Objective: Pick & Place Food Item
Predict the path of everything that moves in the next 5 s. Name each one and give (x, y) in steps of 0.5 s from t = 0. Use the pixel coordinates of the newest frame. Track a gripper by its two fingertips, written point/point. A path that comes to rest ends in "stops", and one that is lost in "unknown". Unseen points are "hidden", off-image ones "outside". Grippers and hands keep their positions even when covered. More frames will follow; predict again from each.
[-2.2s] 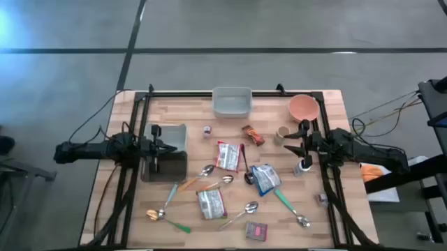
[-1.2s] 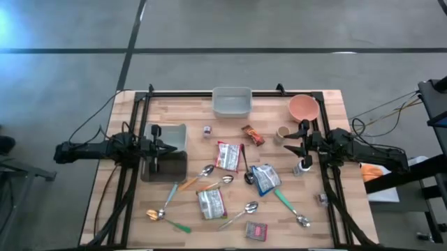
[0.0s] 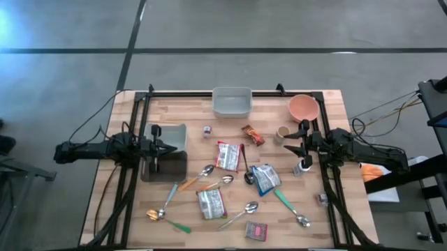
robot's left gripper: (177, 150)/(177, 150) (177, 150)/(177, 150) (177, 150)/(177, 150) (177, 147)/(177, 147) (169, 132)/(169, 132) (172, 127)/(172, 127) stops
robot's right gripper: (283, 146)/(283, 138) (283, 146)/(283, 138) (283, 146)/(283, 137) (283, 146)/(283, 137) (290, 141)/(289, 132) (289, 139)/(289, 132) (292, 145)/(290, 138) (293, 149)/(296, 145) (298, 154)/(304, 151) (303, 160)/(310, 158) (305, 162)/(312, 160)

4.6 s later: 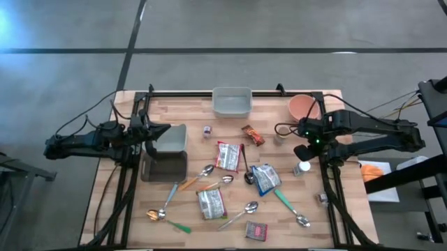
robot's left gripper: (171, 126)/(171, 126) (171, 125)/(171, 125) (171, 126)/(171, 126) (171, 125)/(171, 125) (171, 125)/(171, 125) (171, 125)/(171, 125) (172, 129)/(172, 129) (171, 136)/(171, 136) stops
robot's right gripper: (304, 161)/(310, 158) (306, 164)/(313, 161) (304, 165)/(311, 162) (302, 161)/(309, 158) (303, 165)/(310, 161) (304, 166)/(311, 163) (304, 167)/(311, 164) (299, 165)/(304, 160) (298, 165)/(304, 161) (299, 168)/(310, 162) (297, 169)/(313, 164)

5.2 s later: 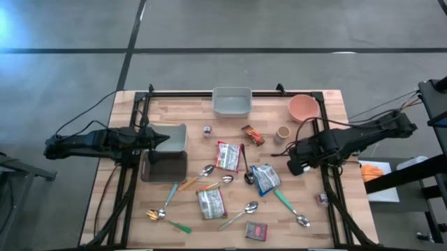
white-capped spice jar: (301, 168) (301, 168) (301, 168) (301, 170) (301, 171) (301, 170) (302, 169) (302, 169) hidden hidden (251, 100)
robot's left gripper: (170, 137)/(170, 137) (170, 137)/(170, 137) (170, 137)/(170, 137) (170, 137)/(170, 137) (170, 137)/(170, 137) (170, 137)/(170, 137) (170, 137)/(170, 137) (170, 137)/(170, 137) (170, 137)/(170, 137) (170, 137)/(170, 137) (170, 123)/(170, 123)
robot's right gripper: (297, 172)/(313, 166) (296, 169)/(312, 164) (298, 167)/(310, 164) (297, 170)/(308, 167) (297, 172)/(310, 167) (300, 175)/(311, 167) (301, 172)/(308, 167) (300, 171)/(307, 167) (290, 154)/(297, 149) (272, 125)/(279, 119) (251, 97)/(256, 91)

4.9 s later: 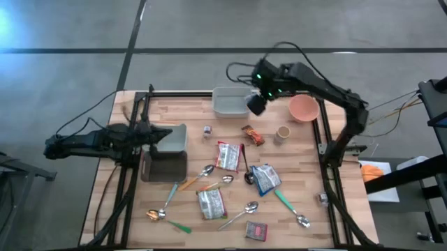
robot's right gripper: (254, 101)/(260, 95) (242, 94)/(247, 88) (246, 96)/(250, 90) (246, 103)/(250, 96) (247, 106)/(250, 99) (249, 110)/(252, 103) (250, 111)/(252, 104) (248, 113)/(253, 101) (251, 102)/(258, 89) (259, 112)/(268, 99) (262, 140)/(272, 127)

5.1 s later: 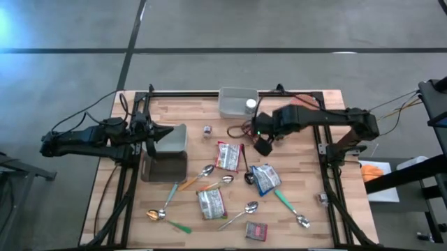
blue snack bag: (265, 179) (265, 179) (265, 179) (265, 179) (265, 179) (266, 179) (266, 178) (266, 178) (267, 178) (257, 181) (247, 184)
robot's right gripper: (263, 143)/(273, 130) (259, 158)/(269, 145) (255, 167)/(264, 154) (250, 176)/(258, 162) (253, 175)/(257, 166) (254, 168)/(254, 168) (252, 172)/(255, 165) (251, 173)/(256, 164) (256, 170)/(257, 167) (255, 169)/(255, 169) (244, 175)/(244, 175)

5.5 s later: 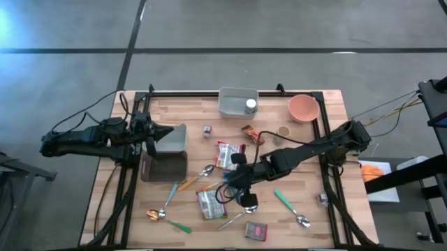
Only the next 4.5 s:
blue snack bag: (235, 187) (228, 190) (220, 193) (213, 190) (214, 189) (214, 188) (212, 185) stops
robot's left gripper: (174, 129)/(174, 129) (184, 134)/(185, 135) (193, 148)/(192, 159) (200, 156)/(196, 170) (202, 164)/(195, 178) (204, 169)/(197, 182) (203, 172)/(194, 185) (204, 170)/(196, 183) (208, 175)/(199, 188) (205, 180)/(200, 186)
robot's right gripper: (228, 186)/(228, 186) (218, 188)/(218, 188) (216, 195)/(216, 195) (212, 189)/(212, 189) (211, 188)/(211, 188) (209, 184)/(208, 184) stops

